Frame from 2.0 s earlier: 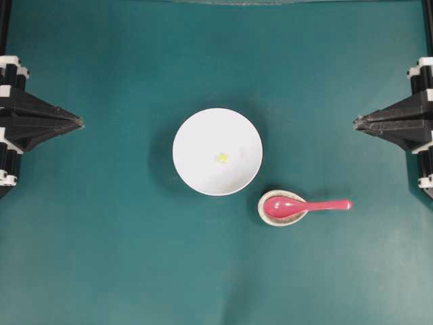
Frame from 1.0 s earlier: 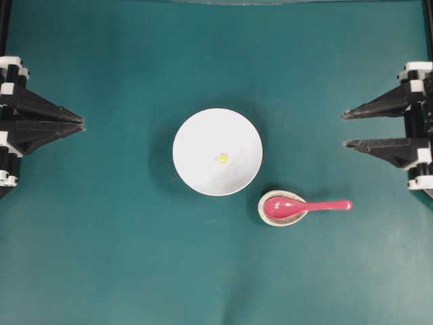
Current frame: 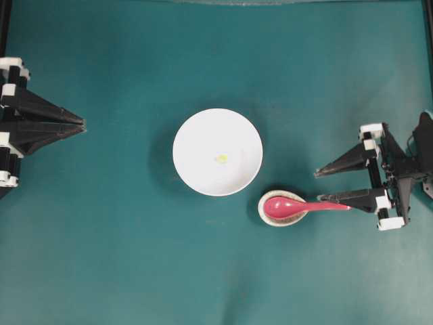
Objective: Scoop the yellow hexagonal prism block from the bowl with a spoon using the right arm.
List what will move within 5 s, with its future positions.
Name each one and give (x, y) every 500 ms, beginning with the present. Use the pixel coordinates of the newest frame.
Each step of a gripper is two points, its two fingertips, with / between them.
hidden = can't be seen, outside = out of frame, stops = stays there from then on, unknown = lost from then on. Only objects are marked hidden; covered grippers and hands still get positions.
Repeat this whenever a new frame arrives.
red spoon: (305, 207) (305, 207) (305, 207) (305, 207) (305, 207) (305, 207) (300, 210) (296, 199) (288, 169) (281, 147) (267, 147)
robot's right gripper: (329, 206)/(322, 165) (324, 217)/(318, 180) (324, 224)/(318, 187) (323, 224)/(317, 188) (324, 225)/(318, 189) (323, 221)/(318, 189) (318, 220)/(314, 196) (314, 210)/(311, 184) (304, 179)/(303, 153) (296, 156)/(297, 131) (284, 150)/(286, 126)

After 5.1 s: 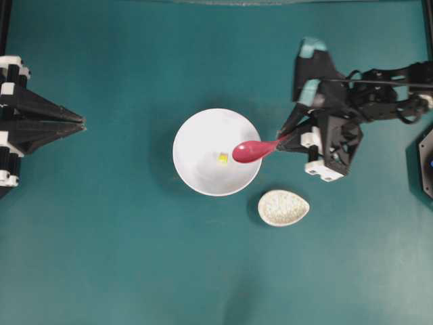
red spoon: (264, 147) (254, 148) (250, 149) (250, 151) (244, 152) (233, 151) (224, 151) (218, 151) (217, 151) (217, 150) (218, 145)
yellow hexagonal block: (223, 158) (223, 158) (223, 158) (223, 158) (216, 157) (202, 154) (194, 153) (193, 153) (198, 153) (199, 152) (198, 149)
robot's right gripper: (281, 154)/(283, 130) (267, 161)/(268, 137) (265, 153)/(269, 130) (265, 158)/(269, 135) (258, 159)/(262, 137) (246, 158)/(250, 137) (236, 159)/(241, 138) (231, 158)/(236, 136) (231, 158)/(235, 137) (231, 156)/(236, 135) (232, 152)/(237, 130)

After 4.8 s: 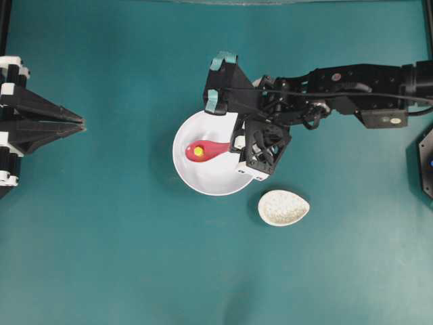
red spoon: (218, 148) (219, 142) (224, 139) (227, 137) (227, 137) (227, 137) (227, 137) (227, 137) (227, 137) (229, 142) (229, 141)
yellow hexagonal block: (198, 151) (198, 146) (201, 142) (204, 140) (204, 140) (204, 140) (204, 141) (204, 141) (205, 142) hidden (219, 165)
robot's right gripper: (231, 154)/(236, 132) (233, 148)/(238, 125) (239, 144)/(244, 120) (243, 142)/(247, 119) (243, 142)/(247, 119) (243, 142)/(247, 119) (243, 142)/(247, 119) (243, 142)/(247, 119) (243, 142)/(247, 119) (244, 138)/(247, 122) (244, 138)/(247, 122)

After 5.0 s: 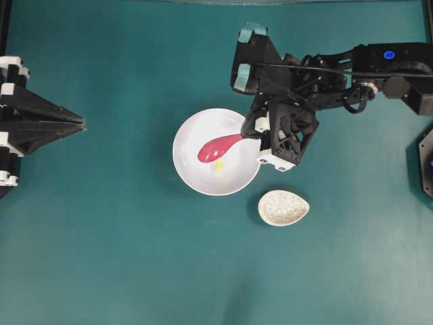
red spoon: (229, 142) (237, 141) (264, 156) (282, 168) (293, 188) (302, 204) (295, 206) (301, 207) (305, 207) stops
yellow hexagonal block: (219, 165) (216, 167) (219, 151) stops
robot's right gripper: (244, 138)/(247, 122) (247, 134)/(249, 118) (275, 157)/(278, 142) (301, 169)/(304, 154) (312, 206)/(314, 191) (319, 203)/(322, 189) (315, 214)/(320, 180) (310, 217)/(305, 178) (319, 224)/(308, 187) (327, 220)/(319, 183) (320, 222)/(316, 186)

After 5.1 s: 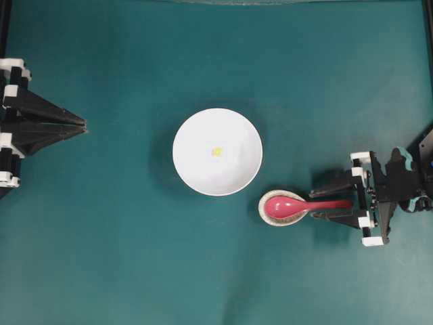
red spoon: (305, 207) (305, 207) (305, 207) (307, 203) (312, 190) (310, 156) (298, 133) (274, 133) (252, 144) (248, 149) (246, 150)
robot's right gripper: (321, 221)/(317, 185) (321, 222)/(317, 187) (321, 221)/(317, 191) (324, 216)/(321, 192) (331, 205)/(328, 179) (332, 168)/(329, 139) (310, 144)/(310, 117) (284, 142)/(284, 116) (262, 152)/(261, 128) (258, 156)/(257, 133) (253, 155)/(253, 132)

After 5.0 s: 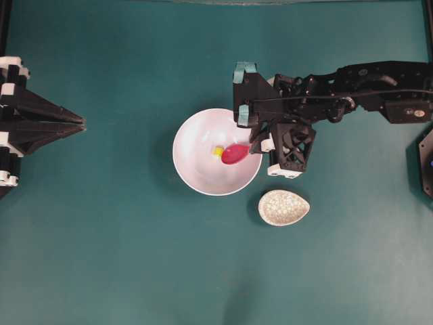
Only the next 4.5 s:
red spoon: (246, 150) (237, 148) (228, 145) (222, 144) (221, 146) (222, 145) (225, 138) (228, 133) (231, 129) (234, 125)
yellow hexagonal block: (218, 151) (209, 149) (198, 144) (192, 142) (196, 144) (203, 144) (203, 138) (203, 133) (205, 129) (206, 125)
robot's right gripper: (253, 155)/(253, 132) (247, 153)/(247, 131) (240, 152)/(241, 130) (236, 151)/(237, 128) (237, 154)/(237, 132) (238, 156)/(238, 134) (240, 151)/(240, 127) (251, 135)/(249, 107) stops

